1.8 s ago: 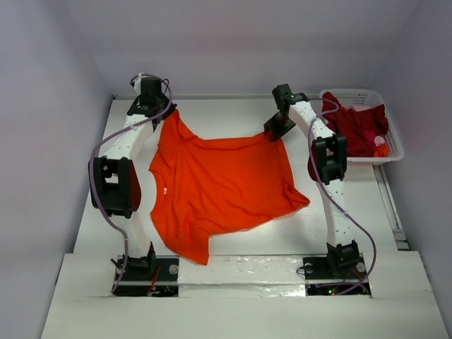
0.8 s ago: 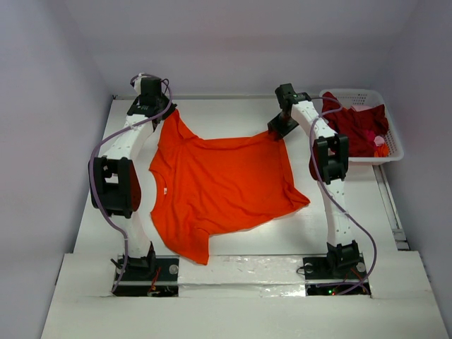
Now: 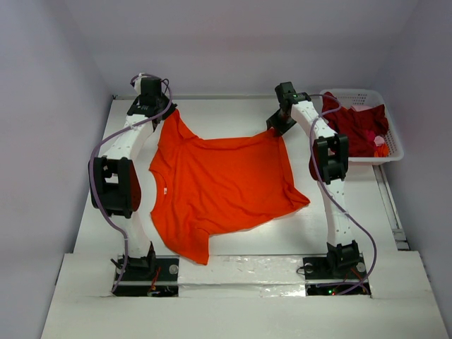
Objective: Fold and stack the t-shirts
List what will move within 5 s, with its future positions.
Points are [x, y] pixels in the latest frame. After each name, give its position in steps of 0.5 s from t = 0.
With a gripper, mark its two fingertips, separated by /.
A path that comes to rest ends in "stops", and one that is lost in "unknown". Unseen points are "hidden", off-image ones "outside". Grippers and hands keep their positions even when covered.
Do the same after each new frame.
orange t-shirt: [216, 185] [216, 185] [216, 185] [218, 183] [221, 173] [221, 146] [221, 154] [223, 214] [220, 199] [225, 128] [230, 161]
robot's left gripper: [172, 108]/[173, 108] [172, 108]/[173, 108] [172, 108]/[173, 108] [171, 108]/[172, 108] [162, 98]/[162, 97] [138, 76]/[138, 76] [130, 98]/[131, 98] [91, 185]/[92, 185] [133, 93]/[134, 93] [143, 71]/[144, 70] [121, 84]/[121, 83]
robot's right gripper: [270, 130]/[276, 136] [274, 131]/[277, 134] [276, 133]/[276, 133] [284, 123]/[284, 123] [283, 113]/[283, 113] [301, 83]/[301, 83] [319, 108]/[319, 108] [361, 160]/[361, 160] [322, 108]/[322, 108] [302, 65]/[302, 65] [325, 95]/[325, 95]

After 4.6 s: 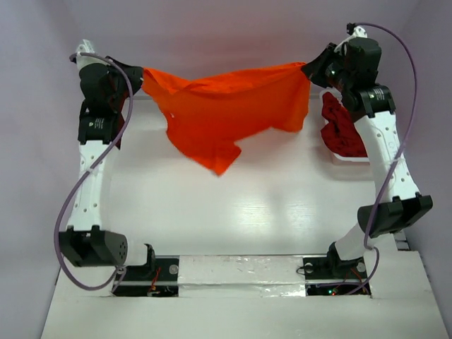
orange t-shirt: [226, 111] [231, 174] [237, 237] [239, 259] [220, 230] [224, 210] [227, 196] [225, 186] stops
robot's left gripper: [139, 68]/[139, 67] [118, 99]/[119, 99] [76, 210]/[77, 211] [79, 206]/[80, 206] [113, 151]/[114, 150] [139, 122]/[139, 122] [153, 109]/[153, 109] [159, 97]/[159, 97] [165, 106]/[166, 106] stops
robot's right gripper: [303, 66]/[303, 66] [329, 107]/[329, 107] [372, 187]/[372, 187] [374, 192]/[374, 192] [338, 166]/[338, 166] [319, 148]/[319, 148] [302, 129]/[302, 129] [290, 122]/[290, 122] [283, 111]/[283, 111] [275, 123]/[275, 123] [277, 117]/[277, 117]

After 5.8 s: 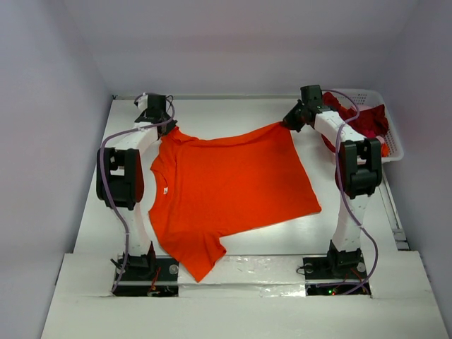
robot's left gripper: [171, 127]/[171, 126] [164, 126]/[165, 126] [160, 132]/[161, 131] [159, 133]/[160, 133] [150, 137]/[150, 137] [148, 145]/[148, 145] [147, 148]/[147, 147] [145, 149]/[146, 149] [146, 157]/[147, 156] [148, 163]/[149, 163] [149, 169]/[149, 168]
robot's right gripper: [281, 124]/[281, 124] [284, 128]/[284, 128] [295, 132]/[295, 132] [296, 133]/[296, 133] [295, 134]/[295, 134] [292, 136]/[292, 136] [292, 141]/[292, 141] [294, 140]/[294, 140] [294, 145]/[294, 145] [294, 150]/[294, 150] [294, 156]/[294, 156]

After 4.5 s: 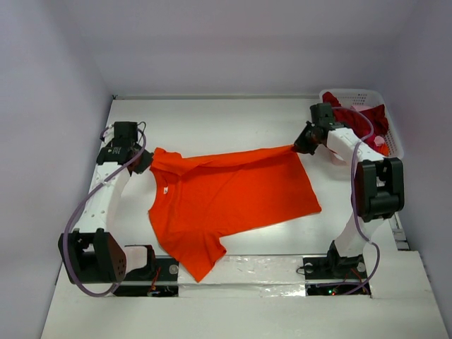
robot's left gripper: [148, 163]/[149, 163] [149, 169]/[149, 168] [151, 178]/[151, 177] [153, 190]/[154, 189] [156, 198]/[156, 198] [164, 207]/[165, 207] [163, 203]/[164, 202] [156, 189]/[157, 188] [155, 190]/[155, 189] [158, 187]/[159, 187] [159, 190]/[160, 190]
robot's right gripper: [294, 150]/[294, 150] [294, 156]/[294, 156] [295, 158]/[295, 158] [295, 157]/[295, 157] [294, 160]/[294, 160] [297, 163]/[297, 163] [297, 168]/[297, 168] stops

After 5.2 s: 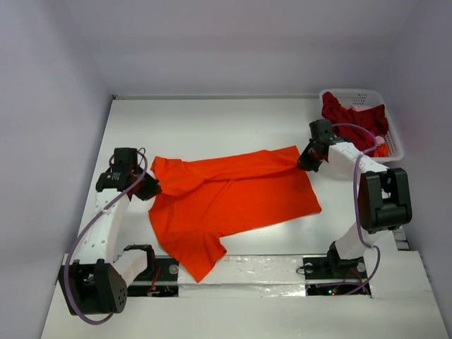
robot's left gripper: [159, 190]/[160, 190] [163, 207]/[163, 206] [165, 210]/[165, 209] [165, 218]/[179, 201] [163, 169]/[163, 168] [162, 170]/[163, 169] [163, 167]/[164, 167] [161, 170]/[162, 169] [160, 171]/[160, 170] [160, 171]/[160, 170] [160, 166]/[161, 166]
robot's right gripper: [300, 167]/[300, 167] [299, 168]/[299, 168] [297, 173]/[297, 173] [291, 168]/[306, 181] [300, 143]/[300, 143] [282, 146]/[282, 146] [276, 142]/[276, 142] [278, 153]/[278, 153] [281, 164]/[281, 164] [281, 158]/[281, 158] [281, 160]/[281, 160]

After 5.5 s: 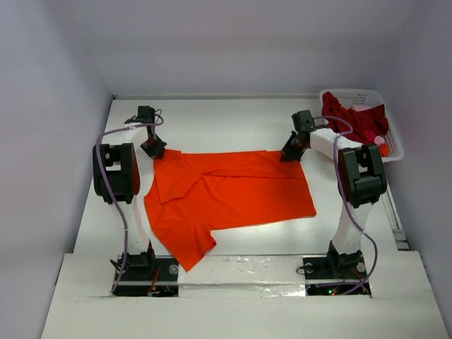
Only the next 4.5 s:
orange t-shirt: [220, 195] [216, 189] stops
robot's left gripper: [161, 158]/[161, 157] [162, 148]/[163, 148] [163, 144]/[164, 144] [163, 143]/[163, 143] [155, 118]/[155, 118] [166, 137]/[166, 137] [166, 137]/[166, 136] [166, 137]/[167, 137] stops
robot's right gripper: [281, 160]/[281, 160] [281, 160]/[281, 160] [281, 160]/[281, 160] [282, 145]/[282, 145] [262, 140]/[262, 140] [268, 152]/[268, 152] [260, 156]/[260, 156] [257, 164]/[257, 164] stops

